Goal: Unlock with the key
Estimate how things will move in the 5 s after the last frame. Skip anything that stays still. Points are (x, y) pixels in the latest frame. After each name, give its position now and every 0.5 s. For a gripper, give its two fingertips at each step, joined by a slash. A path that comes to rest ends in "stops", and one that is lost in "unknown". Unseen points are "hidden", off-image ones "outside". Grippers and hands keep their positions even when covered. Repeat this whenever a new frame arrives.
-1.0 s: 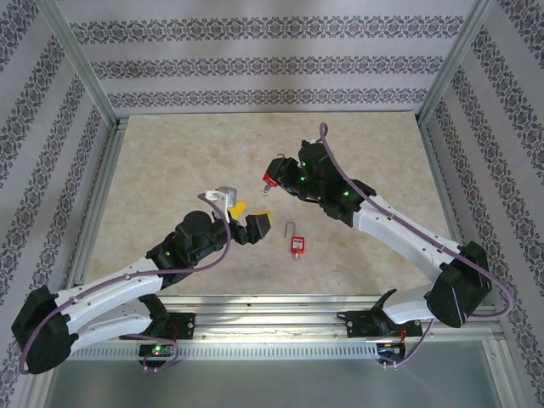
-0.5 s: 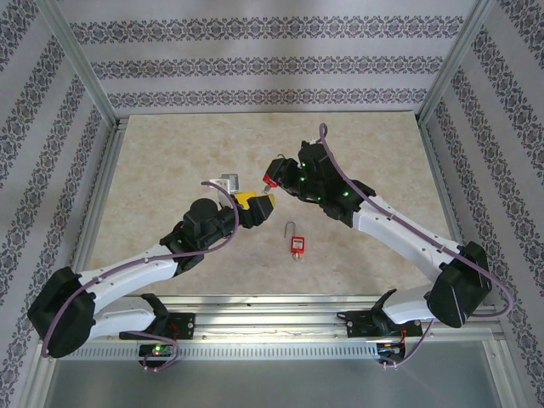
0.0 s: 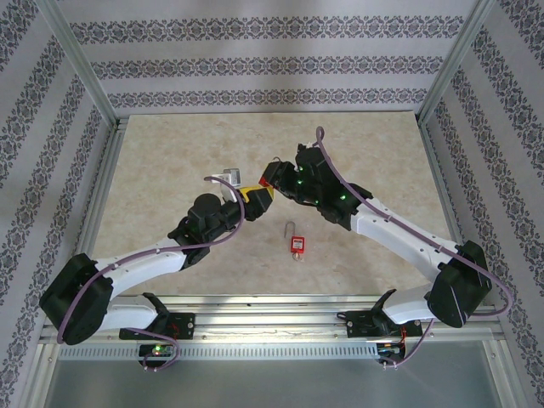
red padlock with key: (268, 177) (266, 178) (265, 181) (262, 187) (263, 192) (263, 196) (260, 200) (258, 205) (256, 220) (256, 231) (252, 232)
robot's left gripper: (260, 188)/(271, 189) (262, 185)/(268, 185) (260, 185)/(264, 185) (255, 192)/(258, 193) (259, 197)/(261, 198) (259, 198)/(262, 199) (254, 202)/(257, 203) (250, 209)/(253, 210) (252, 222)/(255, 223) (250, 236)/(253, 236) (246, 234)/(249, 234)
robot's right gripper: (266, 172)/(272, 177) (263, 175)/(270, 181) (261, 173)/(271, 181) (277, 168)/(288, 172) (272, 180)/(278, 181) (278, 176)/(278, 176) (278, 180)/(281, 182) (287, 173)/(296, 179) (288, 174)/(303, 179) stops

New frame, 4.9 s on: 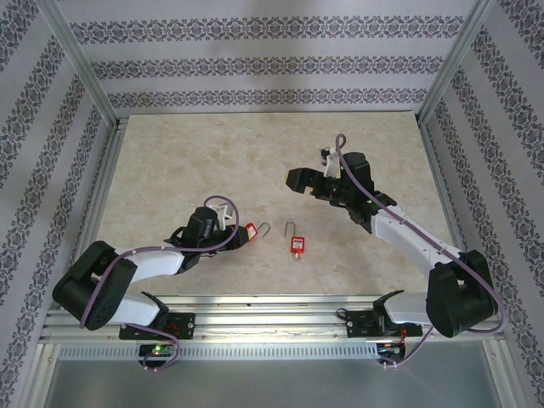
robot's left gripper: (246, 234)/(249, 234) (246, 236)/(250, 236) (224, 230)/(245, 226) (232, 220)/(249, 222) (239, 230)/(253, 235) (245, 233)/(253, 236) (248, 233)/(252, 234) (245, 233)/(250, 233) (220, 217)/(243, 220) (151, 190)/(185, 188) (155, 207)/(186, 206)
robot's right gripper: (286, 177)/(304, 182) (286, 177)/(305, 182) (287, 176)/(306, 181) (289, 185)/(308, 190) (292, 191)/(311, 195) (294, 192)/(314, 197) (296, 191)/(316, 196) (297, 190)/(316, 195) (298, 190)/(317, 194) (347, 196)/(378, 197) (348, 202)/(378, 200)

